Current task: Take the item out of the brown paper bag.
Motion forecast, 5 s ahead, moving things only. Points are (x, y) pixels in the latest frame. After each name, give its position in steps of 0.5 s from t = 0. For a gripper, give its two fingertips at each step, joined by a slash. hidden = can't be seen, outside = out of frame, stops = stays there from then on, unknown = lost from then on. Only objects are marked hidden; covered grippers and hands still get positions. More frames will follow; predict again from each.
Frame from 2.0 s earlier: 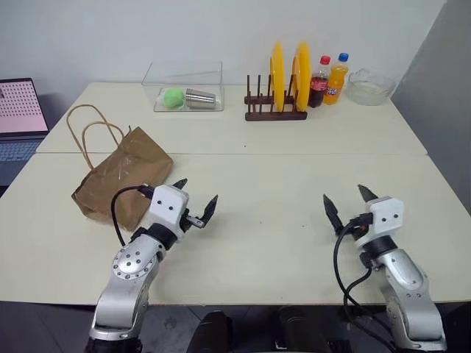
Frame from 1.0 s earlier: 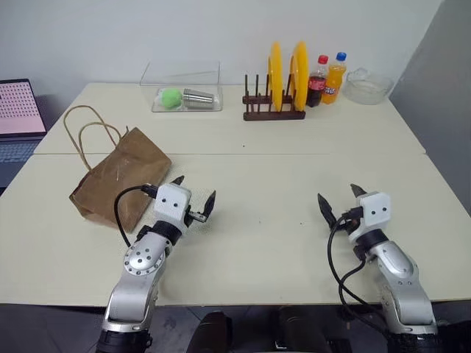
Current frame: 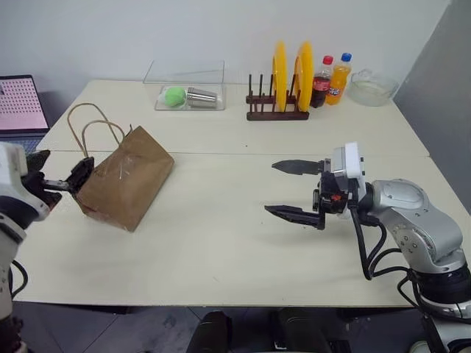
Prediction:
brown paper bag: (121, 175) (121, 175) (120, 176) (115, 166) (146, 138) (210, 134) (249, 132) (245, 146) (244, 146) (240, 146) (237, 146)
left gripper: (49, 151)/(93, 157) (63, 124)/(101, 133) (86, 116)/(98, 122) (94, 96)/(98, 100) (153, 62)/(156, 66) (226, 65)/(229, 68) (261, 57)/(263, 60) (266, 82)/(269, 86) (254, 79)/(257, 82) (234, 86)/(240, 97) (214, 94)/(222, 110)
right gripper: (264, 207)/(272, 165) (264, 212)/(270, 169) (262, 212)/(269, 168) (262, 210)/(270, 166) (274, 201)/(291, 166) (291, 210)/(313, 179) (298, 221)/(322, 195) (301, 211)/(329, 187) (293, 211)/(319, 186) (288, 211)/(314, 184) (283, 210)/(307, 182)

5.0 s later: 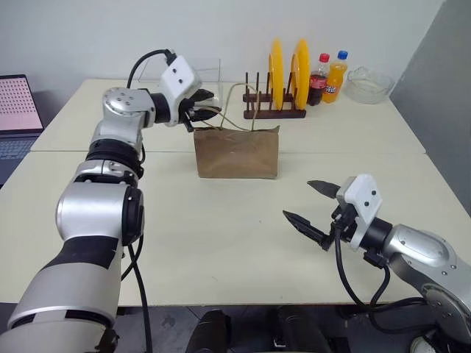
brown paper bag: (237, 146) (238, 152) (231, 149) (231, 149) (232, 156) (232, 174) (235, 199) (235, 199) (235, 199) (236, 191) (237, 184)
left gripper: (214, 94)/(222, 110) (199, 144)/(208, 157) (198, 157)/(208, 172) (194, 176)/(207, 190) (194, 195)/(207, 209) (200, 209)/(206, 234) (207, 213)/(205, 254) (229, 217)/(218, 253) (249, 224)/(230, 256) (251, 205)/(240, 227) (252, 186)/(249, 198)
right gripper: (283, 210)/(307, 182) (282, 177)/(302, 148) (282, 148)/(298, 124) (274, 107)/(277, 103) (253, 142)/(256, 138) (253, 182)/(255, 173) (263, 223)/(263, 205) (272, 243)/(277, 213) (278, 260)/(287, 219) (266, 254)/(272, 213) (253, 248)/(258, 207)

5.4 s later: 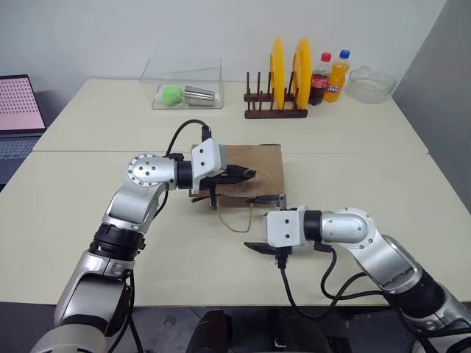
brown paper bag: (238, 179) (238, 177) (237, 172) (239, 167) (237, 167) (239, 168) (241, 174) (242, 180) (239, 177) (233, 169) (234, 162)
white jar with blue label: hidden hidden (252, 175) (252, 175) (250, 174) (251, 175) (252, 180) (253, 184) (249, 180) (244, 158) (269, 122)
left gripper: (254, 171)/(256, 174) (257, 163)/(259, 166) (248, 123)/(250, 127) (250, 107)/(253, 111) (256, 115)/(258, 120) (257, 109)/(259, 113) (259, 107)/(261, 111) (260, 109)/(262, 113) (255, 109)/(257, 113) (243, 102)/(245, 106) (244, 98)/(246, 103)
right gripper: (244, 243)/(246, 201) (236, 229)/(236, 218) (239, 235)/(238, 231) (240, 235)/(239, 227) (252, 215)/(254, 194) (242, 192)/(246, 168) (245, 193)/(246, 169) (249, 197)/(248, 173) (248, 193)/(245, 170) (245, 174)/(246, 149) (270, 150)/(275, 113)

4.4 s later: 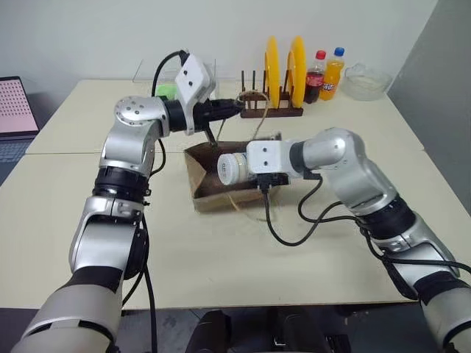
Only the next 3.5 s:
brown paper bag: (233, 171) (234, 162) (234, 163) (233, 163) (235, 163) (236, 162) (236, 161) (239, 157)
white jar with blue label: (240, 168) (260, 118) (304, 140) (329, 158) (329, 158) (328, 150) (328, 144) (330, 142)
left gripper: (243, 103)/(244, 107) (244, 96)/(246, 101) (245, 103)/(246, 107) (245, 107)/(247, 111) (245, 106)/(246, 110) (235, 107)/(239, 113) (189, 118)/(207, 134) (165, 148)/(191, 165)
right gripper: (241, 181)/(241, 159) (261, 148)/(266, 109) (303, 157)/(307, 132) (326, 168)/(330, 149) (335, 166)/(343, 138) (334, 163)/(351, 129) (300, 173)/(324, 142) (286, 175)/(316, 149)

